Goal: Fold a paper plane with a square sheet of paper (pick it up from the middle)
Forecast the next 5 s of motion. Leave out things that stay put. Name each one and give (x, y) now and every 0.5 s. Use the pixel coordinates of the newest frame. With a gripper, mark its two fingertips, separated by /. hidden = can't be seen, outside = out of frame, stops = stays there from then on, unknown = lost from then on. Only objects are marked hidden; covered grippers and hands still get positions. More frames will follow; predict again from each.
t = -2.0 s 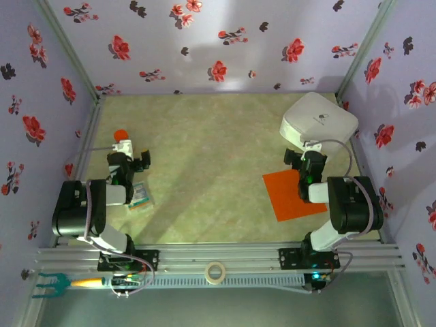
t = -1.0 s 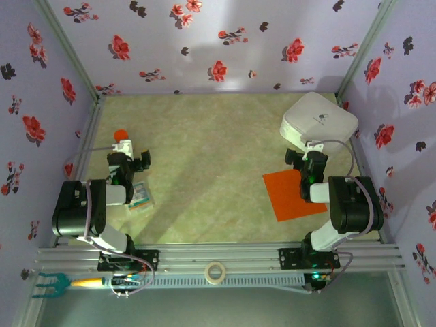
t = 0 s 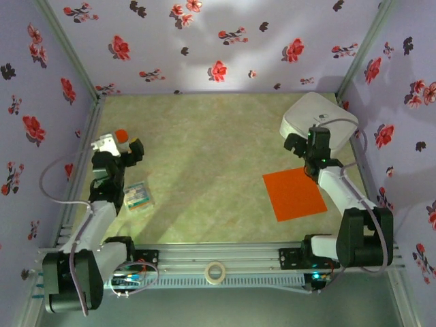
orange square paper sheet: (294, 193) (294, 193) (284, 189) (254, 185) (240, 190) (233, 188) (217, 185) (204, 187) stops
robot's left gripper: (110, 146)/(135, 139) (129, 158)/(145, 146) (141, 165)/(156, 154) (143, 170)/(158, 159) (143, 172)/(160, 161) (136, 171)/(153, 160) (144, 175)/(157, 163) (155, 178)/(164, 169) (186, 175)/(199, 172) (195, 179)/(211, 178) (195, 182)/(213, 183)
robot's right gripper: (292, 140)/(314, 150) (284, 166)/(301, 181) (276, 171)/(290, 186) (241, 168)/(251, 184) (233, 167)/(251, 173) (233, 179)/(249, 185) (210, 171)/(219, 184) (208, 170)/(219, 183) (235, 160)/(257, 169) (247, 163)/(269, 170) (247, 167)/(268, 175)

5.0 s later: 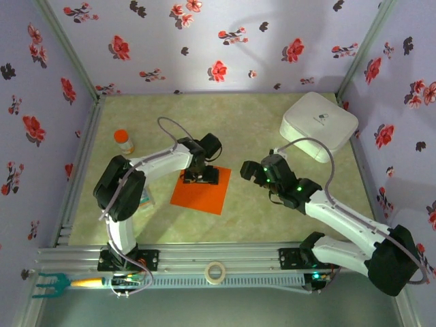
orange square paper sheet: (202, 187) (202, 187) (202, 187) (202, 187) (202, 187) (202, 187) (203, 186) (208, 179) (230, 174) (236, 174) (235, 180)
robot's left gripper: (195, 182)/(213, 183) (189, 182)/(209, 185) (190, 182)/(211, 185) (191, 184)/(212, 188) (191, 185)/(213, 189) (192, 185)/(212, 188) (198, 185)/(210, 187) (205, 178)/(215, 179) (222, 173)/(230, 171) (229, 175)/(236, 171) (228, 181)/(235, 177)
robot's right gripper: (247, 167)/(268, 175) (249, 170)/(270, 179) (249, 170)/(269, 180) (248, 171)/(268, 181) (248, 171)/(268, 181) (248, 172)/(269, 181) (256, 172)/(276, 184) (261, 170)/(281, 184) (260, 169)/(279, 181) (258, 170)/(276, 182) (252, 172)/(269, 184)

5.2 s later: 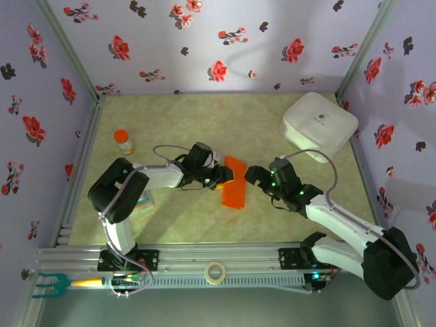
orange square paper sheet: (234, 183) (230, 184) (228, 184) (224, 185) stops
robot's left gripper: (227, 184)/(234, 179) (222, 186)/(230, 181) (214, 186)/(226, 181) (211, 186)/(222, 182) (209, 187)/(220, 184) stops
robot's right gripper: (249, 173)/(266, 184) (246, 176)/(262, 187) (245, 176)/(261, 186) (242, 177)/(256, 186) (241, 177)/(255, 186) (241, 178)/(256, 188) (242, 179)/(258, 189) (244, 180)/(260, 190) (245, 178)/(261, 189) stops

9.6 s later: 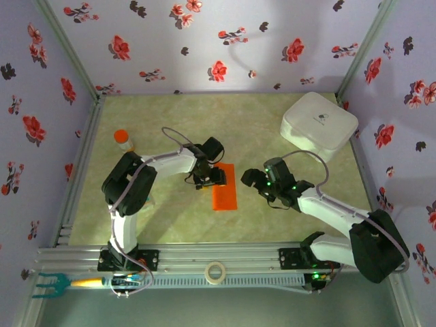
robot's left gripper: (208, 188)/(222, 186) (208, 188)/(222, 186) (208, 188)/(222, 186) (208, 188)/(222, 186) (208, 188)/(222, 186) (208, 187)/(223, 185) (220, 172)/(224, 171) (226, 178)/(226, 178) (219, 185)/(219, 185) (222, 175)/(222, 175) (219, 178)/(219, 178)
robot's right gripper: (245, 178)/(260, 188) (244, 179)/(256, 188) (240, 186)/(242, 187) (233, 186)/(234, 186) (230, 186)/(231, 186) (232, 187)/(232, 187) stops

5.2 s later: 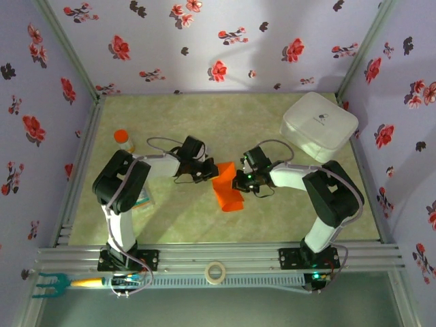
robot's left gripper: (218, 175)/(218, 175) (216, 173)/(216, 173) (216, 169)/(216, 169) (214, 166)/(214, 166) (212, 162)/(212, 162) (207, 152)/(208, 152) (222, 182)/(222, 182) (219, 191)/(219, 191) (218, 191)/(218, 191) (224, 195)/(224, 195) (221, 200)/(221, 200)

